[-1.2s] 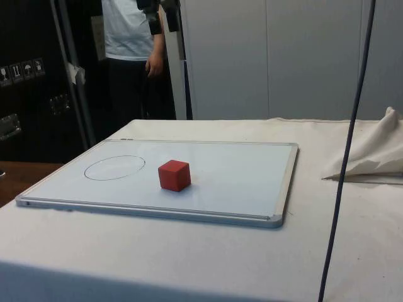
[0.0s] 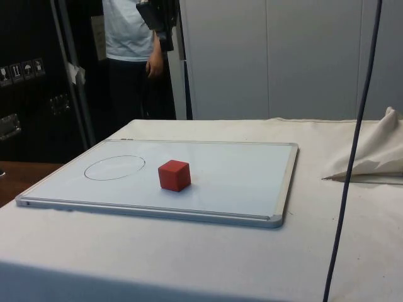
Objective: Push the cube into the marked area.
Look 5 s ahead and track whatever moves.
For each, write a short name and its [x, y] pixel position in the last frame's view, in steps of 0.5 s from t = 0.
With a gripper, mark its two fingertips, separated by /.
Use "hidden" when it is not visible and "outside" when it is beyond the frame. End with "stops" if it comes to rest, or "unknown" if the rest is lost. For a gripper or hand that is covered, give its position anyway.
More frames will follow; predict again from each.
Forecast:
red cube: [174, 176] [174, 176] [174, 176] [174, 176] [174, 176] [174, 176] [174, 176] [172, 175] [167, 174] [163, 172] [150, 171]
black gripper: [166, 50]/[169, 49] [174, 75]/[177, 74] [182, 103]/[185, 102] [186, 134]/[188, 133] [187, 164]/[190, 163] [192, 181]/[194, 179] [190, 187]/[193, 185] [186, 186]/[189, 184] [181, 182]/[184, 180] [176, 178]/[179, 176] [160, 179]/[163, 178]

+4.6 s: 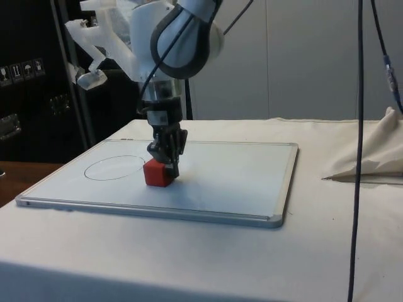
red cube: [159, 171] [147, 171] [137, 172] [136, 172] [132, 171] [127, 168] [124, 166] [121, 163] [119, 160] stops
black gripper: [172, 177]/[174, 176] [158, 180]/[160, 179] [145, 183]/[149, 182] [143, 184]/[146, 182] [136, 174]/[140, 173] [130, 168]/[133, 167] [126, 167]/[129, 166] [121, 166]/[125, 166] [118, 166]/[122, 165] [117, 154]/[121, 154] [116, 139]/[120, 139]

